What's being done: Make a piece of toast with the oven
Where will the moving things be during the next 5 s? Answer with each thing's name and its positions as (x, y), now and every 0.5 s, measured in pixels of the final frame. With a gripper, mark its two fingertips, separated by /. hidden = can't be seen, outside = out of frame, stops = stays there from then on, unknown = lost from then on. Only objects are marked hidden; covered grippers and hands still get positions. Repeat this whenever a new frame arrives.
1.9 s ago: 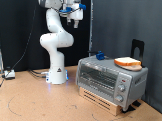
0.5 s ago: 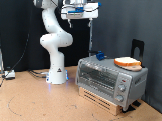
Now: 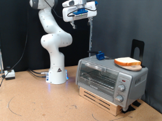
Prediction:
gripper: (76, 28)/(88, 25) (78, 31)/(88, 27) (83, 31)/(93, 26) (84, 32)/(94, 26) (82, 36)/(92, 30) (81, 41)/(91, 35) (89, 45)/(98, 37) (86, 52)/(95, 45) (85, 56)/(93, 47) (82, 63)/(91, 55) (81, 70)/(90, 62)

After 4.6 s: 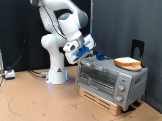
glass oven door with handle: (96, 78) (96, 79) (95, 80) (93, 82) (91, 84) (85, 96) (84, 100) stops
gripper: (82, 65)/(91, 57) (81, 71)/(90, 63) (76, 73)/(86, 65) (68, 76)/(79, 69) (63, 79)/(75, 73) (62, 82)/(75, 76) (61, 84)/(74, 78) (54, 84)/(67, 78) (67, 74)/(77, 64) (75, 63)/(83, 52) (84, 57)/(90, 45)

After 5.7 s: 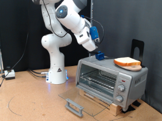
gripper: (96, 46)/(94, 36) (101, 39)/(94, 33) (98, 36)/(91, 32) (96, 37)/(90, 33) (98, 42)/(92, 39) (99, 48)/(93, 45) (99, 51)/(92, 48) (100, 54)/(93, 51) (101, 57)/(94, 54) (104, 58)/(97, 54) (105, 58)/(97, 55)

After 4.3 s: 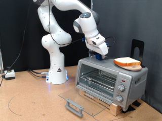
fork with blue grip block: (100, 56) (101, 56) (101, 56) (102, 53) (101, 49) (97, 48) (89, 50) (80, 51) (80, 54) (83, 57) (86, 59)
gripper: (103, 58)/(96, 55) (104, 58)/(97, 54) (104, 57)/(99, 55) (104, 56)/(100, 55) (104, 49)/(100, 48) (102, 48)/(99, 48) (90, 52)/(89, 51) (79, 53)/(79, 52) (81, 55)/(80, 53) (86, 60)/(83, 58) (87, 61)/(84, 59)

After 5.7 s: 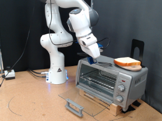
fork with blue grip block: (93, 59) (98, 57) (102, 58) (108, 61) (111, 60) (110, 58) (107, 57) (102, 58) (89, 59) (74, 61) (61, 61)
slice of bread: (127, 62) (127, 61) (127, 61) (128, 61) (128, 60) (127, 57) (124, 55) (119, 55) (107, 58) (93, 60) (81, 61)
gripper: (95, 61)/(92, 59) (100, 59)/(97, 57) (103, 60)/(100, 58) (110, 62)/(107, 60) (114, 61)/(110, 60) (114, 60)/(111, 58) (108, 58)/(106, 56) (105, 59)/(102, 56) (91, 61)/(89, 58) (75, 63)/(75, 60) (59, 63)/(60, 60)

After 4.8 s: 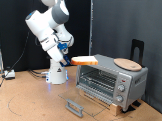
fork with blue grip block: (65, 61) (57, 61) (55, 68) (57, 73) (68, 76) (81, 77) (87, 76) (86, 76) (79, 75) (79, 74) (81, 73)
slice of bread: (84, 60) (77, 61) (74, 67) (76, 73) (85, 76) (96, 77) (102, 77) (102, 78) (101, 77) (101, 77) (103, 76)
gripper: (66, 64)/(66, 61) (58, 64)/(58, 61) (57, 69)/(57, 66) (56, 77)/(55, 73) (70, 78)/(67, 75) (83, 79)/(79, 76) (92, 78)/(87, 75) (89, 78)/(84, 76) (81, 77)/(77, 74) (83, 76)/(78, 73) (88, 74)/(83, 72)

